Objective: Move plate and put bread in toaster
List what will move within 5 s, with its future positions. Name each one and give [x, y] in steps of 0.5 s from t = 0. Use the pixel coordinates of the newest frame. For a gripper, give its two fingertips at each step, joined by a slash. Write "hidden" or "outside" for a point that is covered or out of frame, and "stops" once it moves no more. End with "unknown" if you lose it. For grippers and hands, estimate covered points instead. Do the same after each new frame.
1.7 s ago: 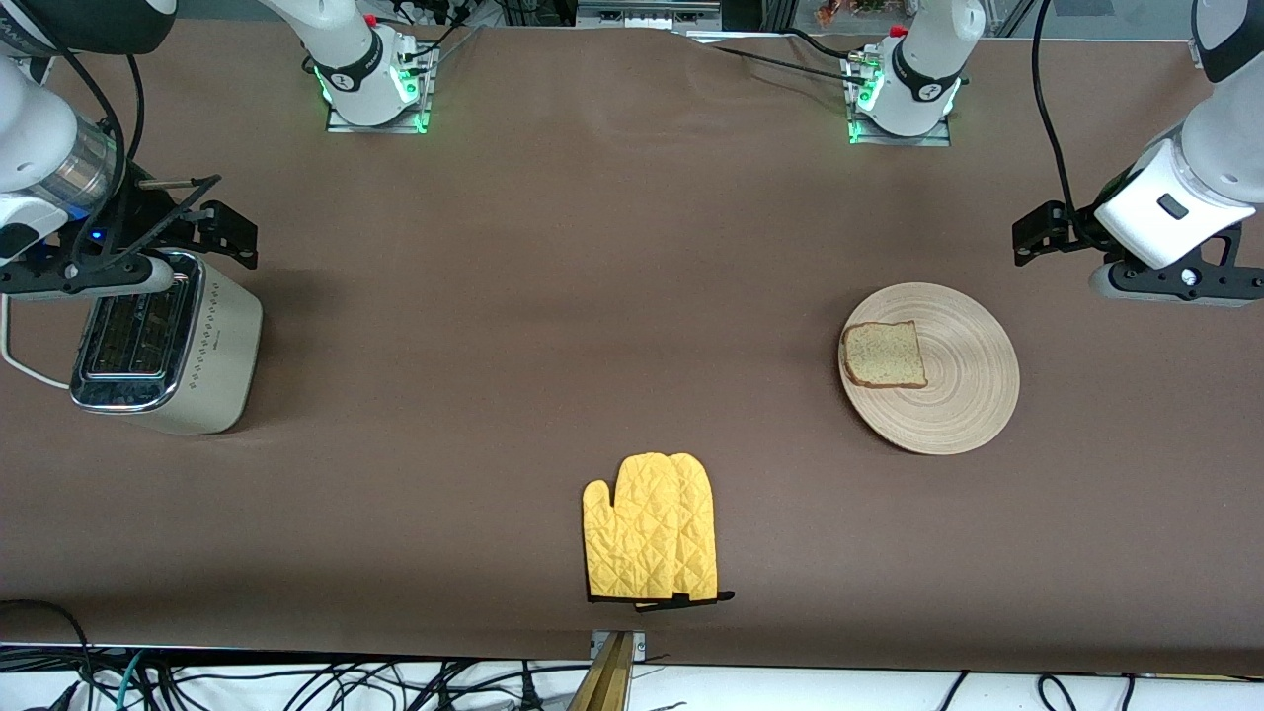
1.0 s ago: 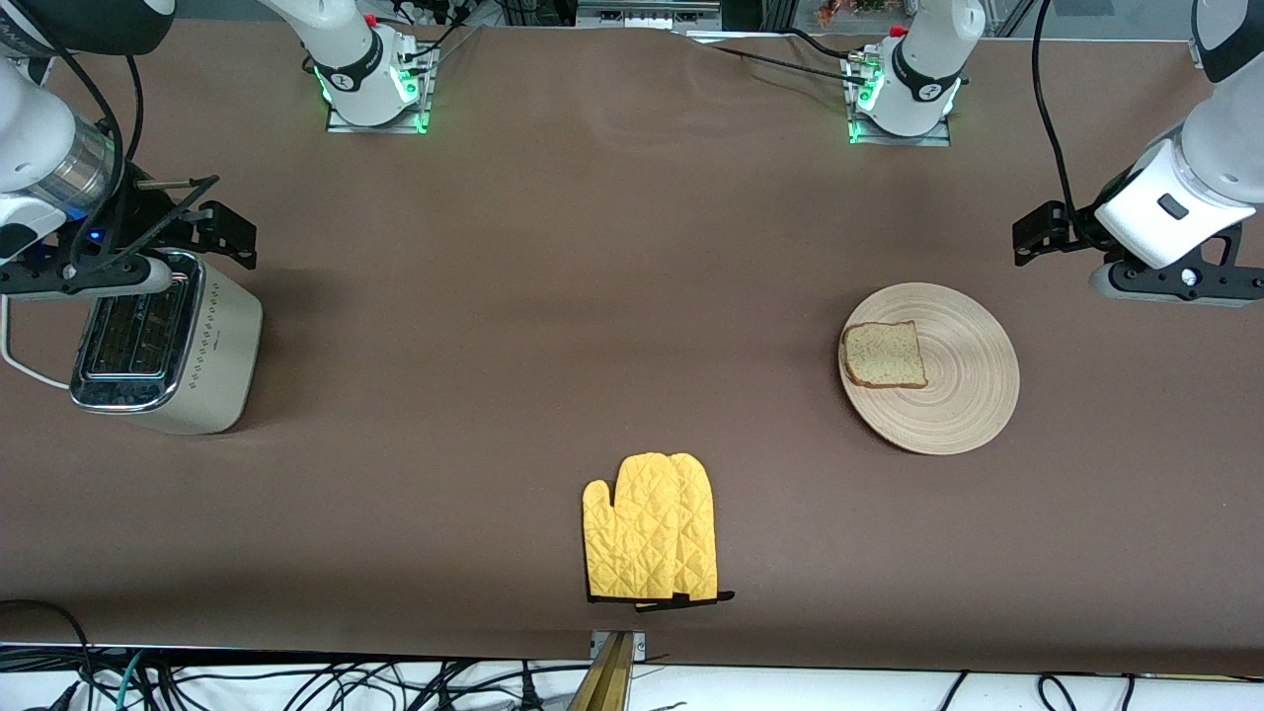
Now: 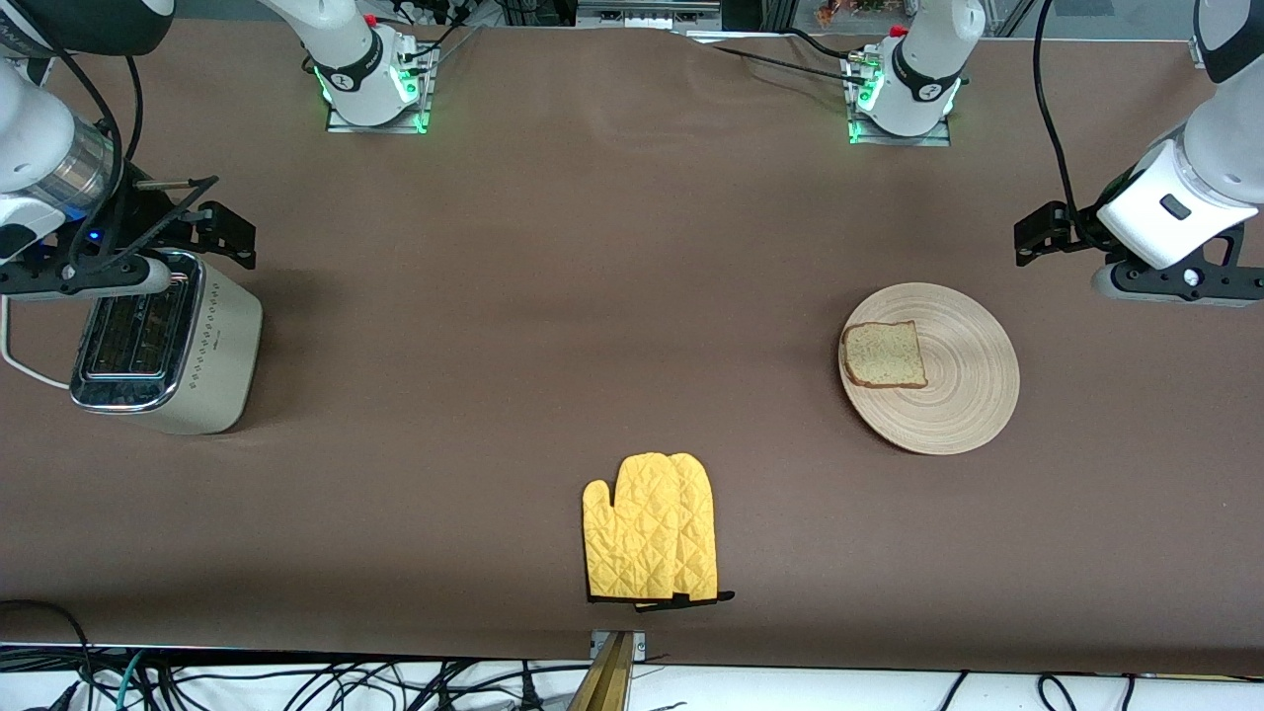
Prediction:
robot's left gripper: [1023, 257]/[1104, 262] [1023, 257]/[1104, 262] [1023, 257]/[1104, 262] [1033, 258]/[1114, 261] [1041, 263]/[1117, 265] [1060, 278]/[1126, 279] [1093, 290]/[1139, 304] [1103, 313]/[1122, 333] [1063, 338]/[1063, 353] [1015, 350]/[1015, 362] [989, 359]/[989, 363]

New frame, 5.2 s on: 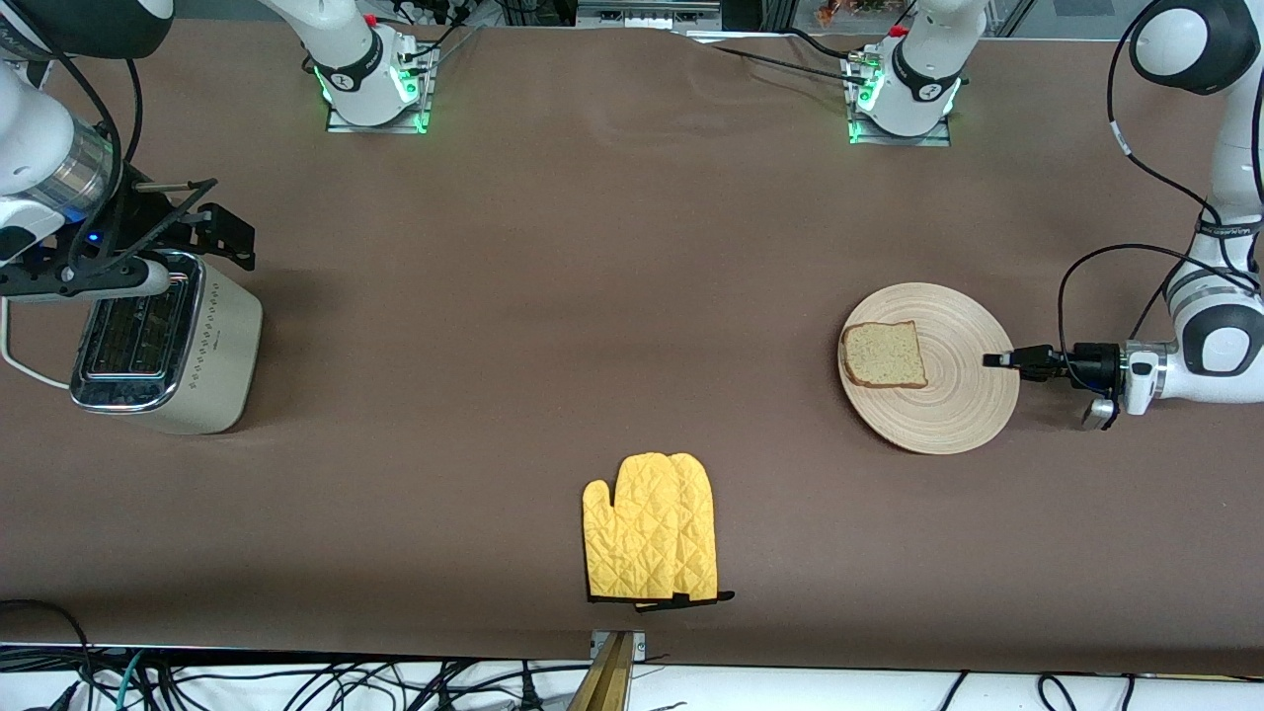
round wooden plate: [928, 367] [911, 367] [822, 363] [732, 365] [666, 354] [648, 350] stops
slice of bread: [883, 355] [866, 353] [778, 348] [690, 351] [625, 341] [606, 336] stops
robot's left gripper: [985, 360]/[985, 361] [972, 361]/[972, 362] [882, 362]/[882, 363] [791, 361]/[792, 362] [723, 344]/[725, 345] [723, 348]/[734, 354] [823, 355]/[855, 376] [938, 327]/[995, 351] [1027, 280]/[1106, 294] [1023, 276]/[1103, 275] [1013, 270]/[1089, 266]
robot's right gripper: [168, 269]/[248, 264] [168, 270]/[248, 265] [169, 270]/[249, 265] [172, 270]/[253, 262] [184, 264]/[263, 255] [204, 272]/[281, 262] [386, 325]/[448, 313] [537, 343]/[592, 337] [535, 343]/[587, 340] [538, 338]/[574, 337] [558, 336]/[577, 335]

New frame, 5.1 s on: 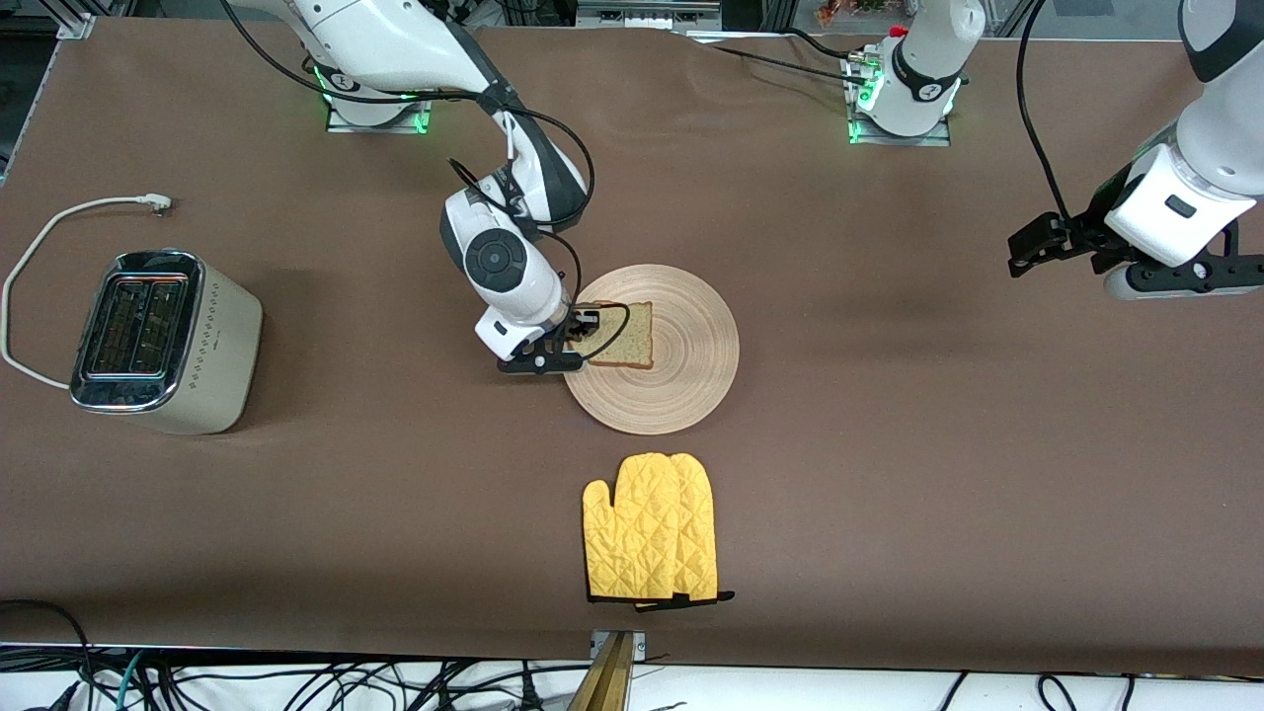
slice of bread: [610, 336] [586, 336] [561, 336] [462, 320] [279, 328] [126, 296] [99, 293] [107, 303] stops
robot's right gripper: [559, 336]/[577, 335] [569, 337]/[570, 337] [551, 330]/[552, 330] [439, 310]/[439, 310] [245, 328]/[246, 328] [56, 289]/[58, 289] [31, 288]/[33, 288] [46, 307]/[48, 307] [46, 315]/[47, 315] [31, 309]/[32, 309] [34, 304]/[36, 303]

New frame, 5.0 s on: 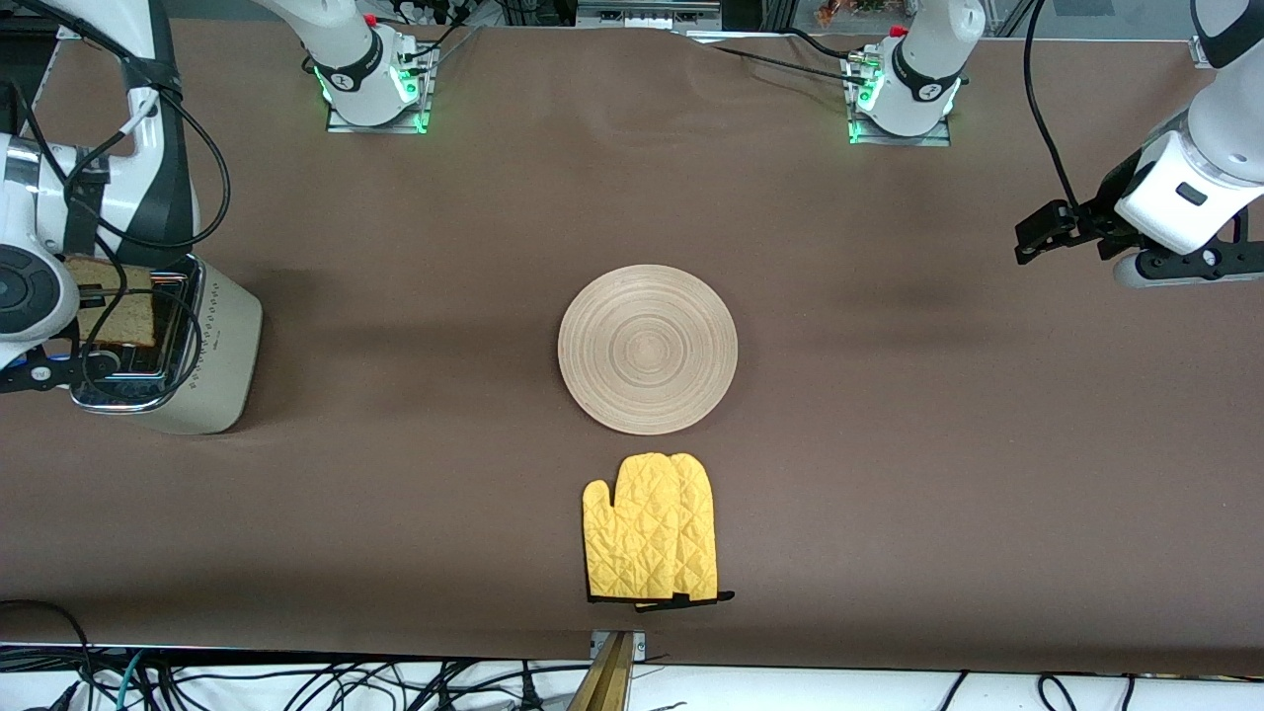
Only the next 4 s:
slice of bread: [111, 304] [121, 314] [128, 321] [133, 325] stops
robot's right gripper: [34, 304]/[35, 303] [52, 310]/[53, 310] [70, 321]/[71, 321] [73, 335]/[74, 335] [64, 337]/[66, 337] [77, 341]/[123, 338] [119, 316]/[205, 309] [138, 241]/[219, 228] [139, 236]/[217, 223]

